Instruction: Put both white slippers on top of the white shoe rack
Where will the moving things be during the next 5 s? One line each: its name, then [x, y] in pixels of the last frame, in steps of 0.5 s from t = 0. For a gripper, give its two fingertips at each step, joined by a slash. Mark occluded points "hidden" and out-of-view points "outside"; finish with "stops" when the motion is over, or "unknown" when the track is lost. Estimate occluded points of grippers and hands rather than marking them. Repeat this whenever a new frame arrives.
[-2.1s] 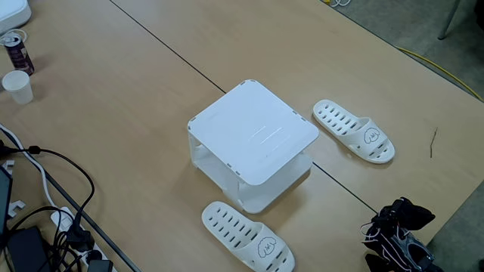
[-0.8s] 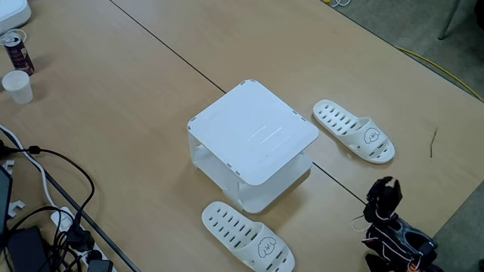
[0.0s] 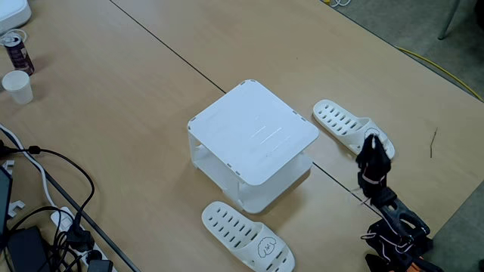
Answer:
white slipper: [249, 238] [249, 238] [249, 238] [249, 238] [249, 238] [249, 238] [249, 238] [247, 238] [242, 237] [238, 235] [238, 236]
gripper: [374, 133]/[373, 133] [406, 123]/[405, 122] [395, 114]/[395, 114] [322, 174]/[322, 174] [315, 242]/[316, 242] [286, 250]/[293, 256] [269, 244]/[275, 251] [275, 243]/[281, 250] [264, 242]/[269, 249] [257, 238]/[262, 246] [258, 241]/[263, 249]

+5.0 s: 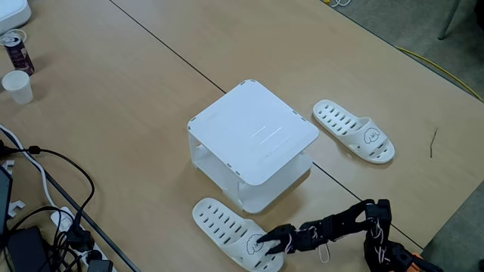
white slipper: [238, 236] [241, 235] [243, 234] [242, 235] [241, 234] [240, 233] [238, 235] [231, 208] [237, 148] [233, 144] [236, 144]
gripper: [258, 241]/[263, 249] [263, 225]/[268, 233] [269, 217]/[273, 225] [265, 233]/[270, 241] [261, 233]/[266, 241] [260, 229]/[263, 233] [259, 243]/[259, 244] [258, 198]/[258, 199] [264, 151]/[263, 152] [254, 140]/[254, 141] [257, 136]/[257, 137]

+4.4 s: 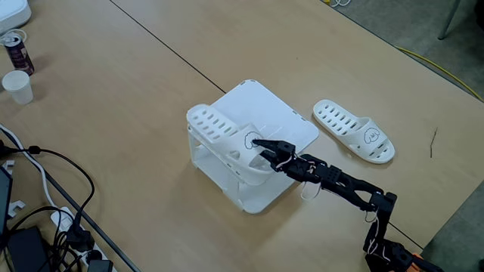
gripper: [253, 142]/[253, 143] [257, 136]/[257, 137] [255, 139]/[254, 146] [255, 139]/[254, 148] [255, 142]/[254, 150] [255, 142]/[254, 150] [256, 143]/[255, 152] [263, 145]/[263, 153] [275, 149]/[274, 157] [295, 136]/[288, 147] [349, 102]/[343, 108]

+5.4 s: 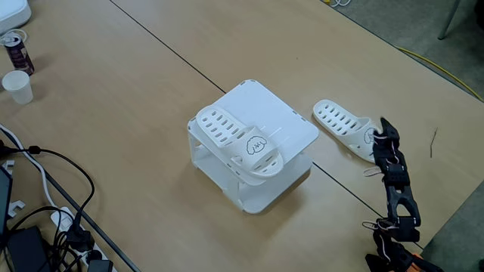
white slipper: [355, 132] [355, 132] [351, 132] [344, 131] [338, 130] [339, 128] [340, 125] [341, 123] [310, 114] [279, 104] [269, 103]
gripper: [382, 119]/[378, 127] [383, 143]/[379, 152] [383, 138]/[379, 146] [381, 134]/[377, 143] [346, 133]/[343, 142] [344, 136]/[341, 144] [346, 133]/[344, 140] [352, 124]/[352, 125] [357, 89]/[357, 90] [310, 94]/[309, 95] [287, 111]/[287, 111]

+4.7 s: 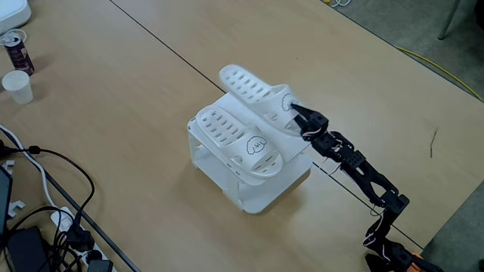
white slipper: [267, 100] [270, 105] [272, 109] [274, 113] [270, 115] [271, 114] [270, 116] stops
gripper: [291, 106]/[291, 107] [290, 109]/[290, 110] [296, 108]/[296, 109] [295, 111]/[293, 118] [290, 115]/[288, 121] [290, 117]/[290, 118] [286, 120]/[286, 121] [285, 122]/[285, 125] [290, 119]/[287, 129] [301, 125]/[298, 134] [315, 134]/[314, 136]

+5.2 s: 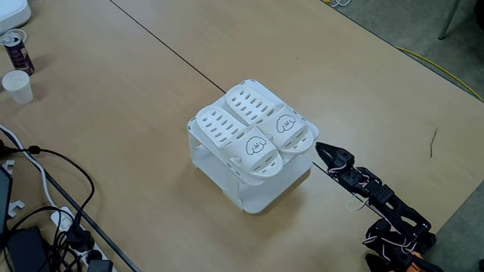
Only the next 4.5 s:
gripper: [316, 144]/[316, 145] [312, 152]/[312, 153] [308, 146]/[308, 146] [314, 143]/[314, 143] [322, 145]/[322, 145] [325, 154]/[324, 155] [323, 169]/[323, 170] [325, 168]/[325, 169] [386, 167]/[386, 167] [426, 194]/[425, 193]

